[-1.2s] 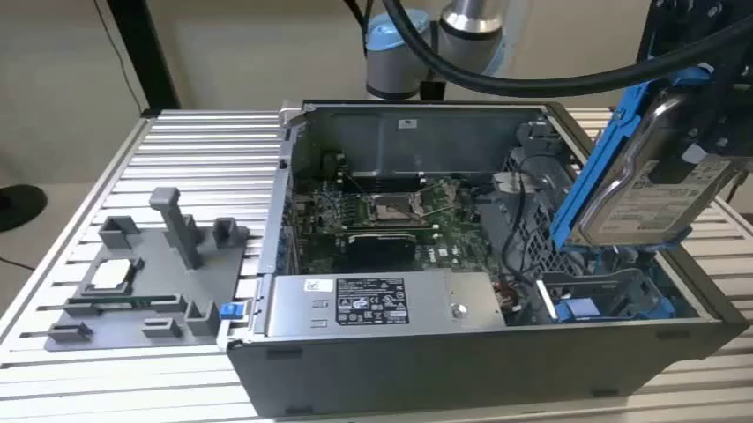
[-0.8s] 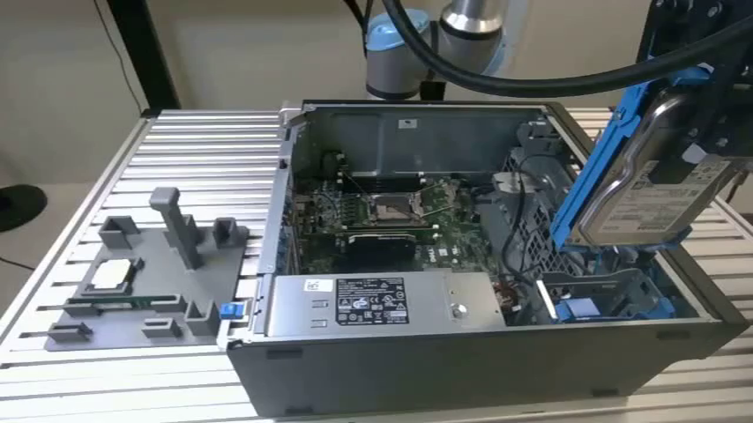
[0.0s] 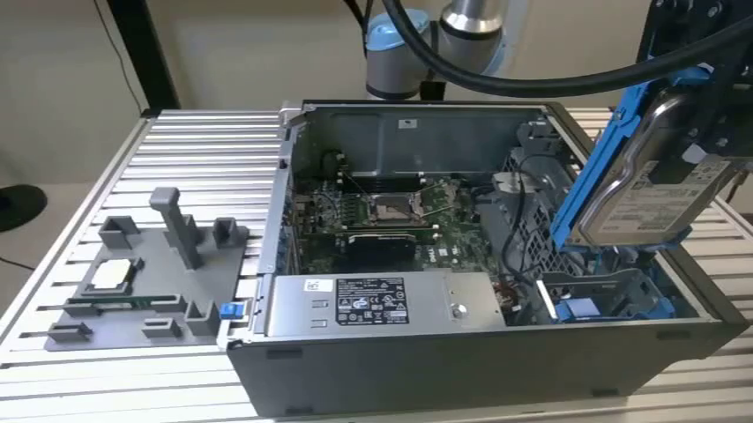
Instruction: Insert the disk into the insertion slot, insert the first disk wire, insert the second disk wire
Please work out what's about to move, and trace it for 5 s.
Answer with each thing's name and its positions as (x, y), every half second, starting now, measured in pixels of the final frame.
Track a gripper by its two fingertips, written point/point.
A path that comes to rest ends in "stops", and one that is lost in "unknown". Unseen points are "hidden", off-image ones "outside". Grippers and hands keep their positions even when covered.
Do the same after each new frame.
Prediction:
hard disk in blue caddy: (651, 167) (652, 173) (652, 179) (653, 185) (654, 191) (653, 196) (650, 203) (645, 211) (640, 219) (635, 226) (629, 233)
gripper: (651, 167)/(651, 167) (655, 171)/(655, 171) (663, 182)/(663, 182) (663, 190)/(663, 190) (664, 197)/(664, 197) (663, 201)/(663, 201) (659, 207)/(659, 207) (655, 216)/(655, 216) (654, 223)/(654, 223) (646, 228)/(646, 228) (637, 230)/(637, 230)

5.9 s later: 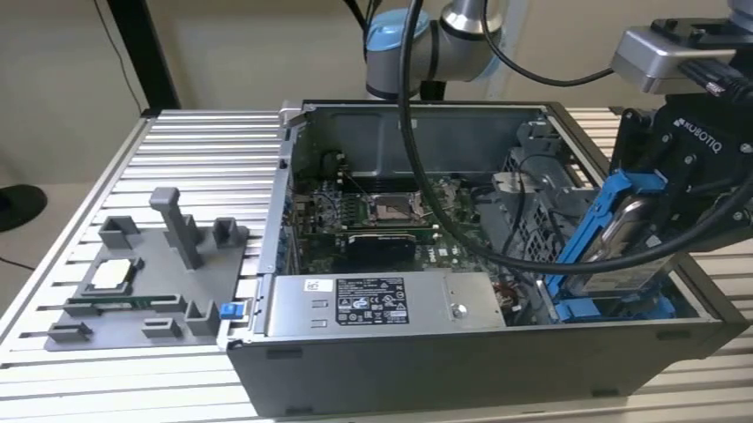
hard disk in blue caddy: (620, 244) (616, 250) (611, 255) (607, 261) (607, 262) (597, 282) (582, 308) stops
gripper: (626, 239)/(626, 239) (622, 246)/(622, 246) (617, 252)/(617, 252) (613, 257)/(613, 257) (613, 257)/(613, 257) (597, 215)/(648, 288) (599, 211)/(651, 284) (607, 199)/(662, 272) (606, 191)/(662, 262) (601, 184)/(654, 252) (602, 185)/(656, 251)

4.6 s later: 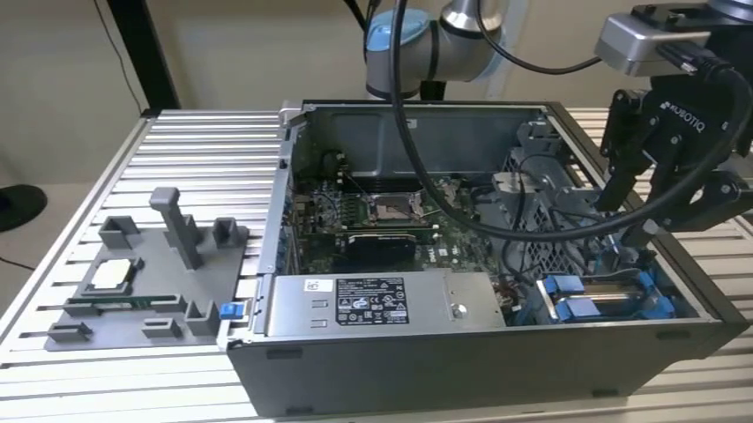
gripper: (601, 184)/(655, 251) (602, 186)/(657, 252) (599, 189)/(658, 254) (597, 189)/(656, 253) (594, 188)/(652, 250) (593, 189)/(651, 252) (592, 190)/(649, 253) (593, 187)/(652, 250) (594, 187)/(652, 250) (593, 188)/(652, 250) (599, 198)/(641, 244)

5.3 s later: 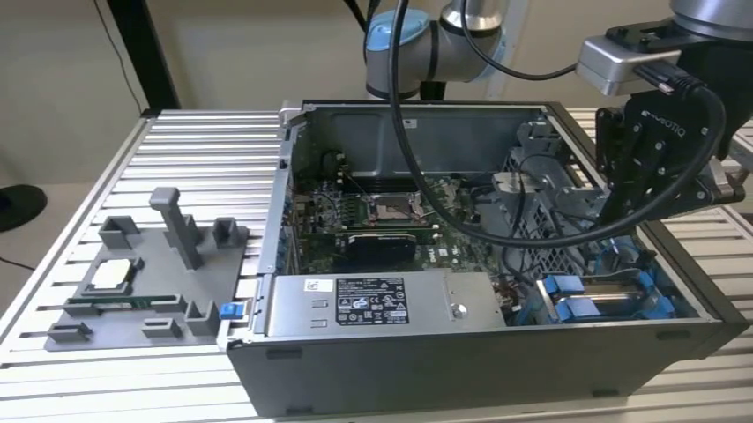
gripper: (614, 226)/(614, 226) (614, 226)/(614, 226) (614, 226)/(614, 226) (614, 226)/(614, 226) (593, 188)/(651, 250) (592, 188)/(650, 251) (591, 189)/(649, 252) (612, 228)/(612, 228) (612, 228)/(612, 228) (617, 228)/(617, 228) (633, 230)/(633, 230)

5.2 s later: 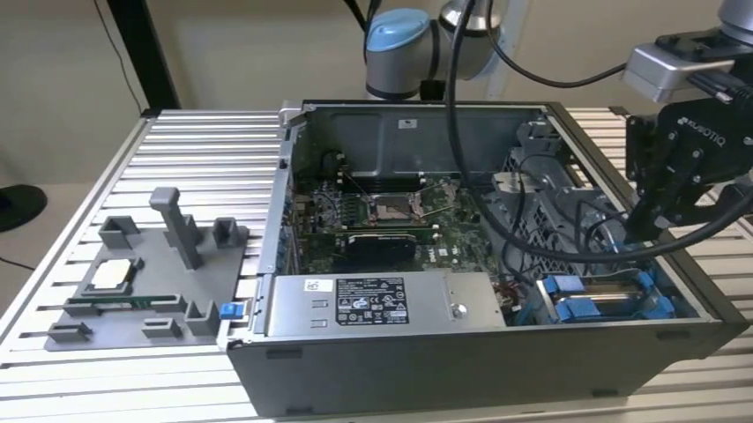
gripper: (638, 231)/(638, 231) (644, 236)/(644, 236) (639, 242)/(639, 242) (634, 247)/(634, 247) (638, 254)/(638, 254) (633, 256)/(633, 256) (629, 258)/(629, 258) (624, 258)/(624, 258) (626, 258)/(626, 258) stops

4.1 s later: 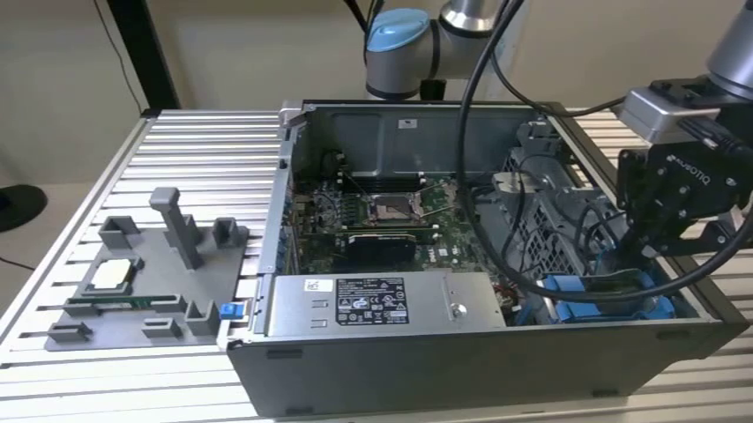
gripper: (627, 259)/(627, 259) (628, 263)/(628, 263) (627, 263)/(627, 263) (627, 264)/(627, 264) (625, 266)/(625, 266) (624, 268)/(624, 268) (623, 269)/(623, 269) (622, 271)/(622, 271) stops

